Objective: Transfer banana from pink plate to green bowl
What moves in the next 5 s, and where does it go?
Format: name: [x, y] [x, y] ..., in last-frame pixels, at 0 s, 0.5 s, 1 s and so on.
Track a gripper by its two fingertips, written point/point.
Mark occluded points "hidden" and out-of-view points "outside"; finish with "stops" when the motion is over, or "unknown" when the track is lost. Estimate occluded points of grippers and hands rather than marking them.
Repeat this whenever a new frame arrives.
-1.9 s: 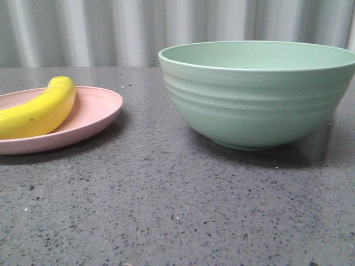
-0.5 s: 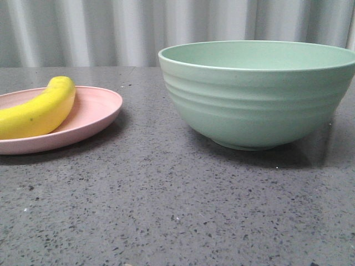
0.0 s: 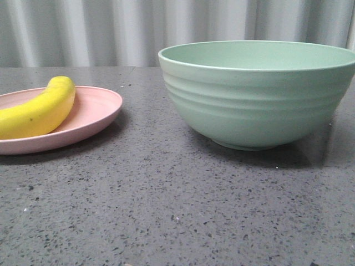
left gripper: outside outside outside outside outside outside outside outside outside [35, 111]/[4, 99] [40, 123]/[8, 109]

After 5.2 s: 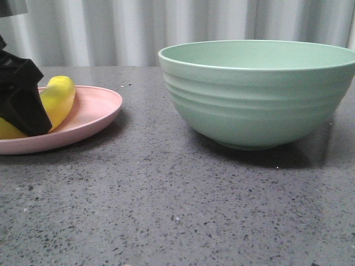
yellow banana: [32, 114] [27, 112] [28, 80] [92, 37] [124, 29] [145, 32] [162, 29] [169, 10] [225, 26] [265, 48] [266, 57]
left gripper: [43, 132]/[11, 116] [42, 131]/[17, 119] [51, 97]/[25, 85] [130, 54]/[101, 43] [172, 47]/[140, 36] [199, 50]/[165, 37] [221, 52]/[186, 39] outside outside outside outside
right gripper: outside outside outside outside outside outside [255, 11]/[338, 12] outside outside outside [239, 26]/[290, 19]

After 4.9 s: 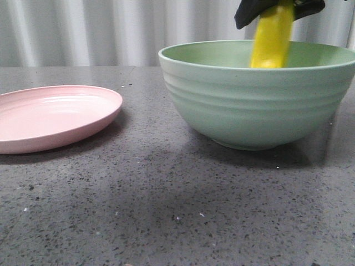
yellow banana: [270, 55] [250, 65] [242, 69] stops

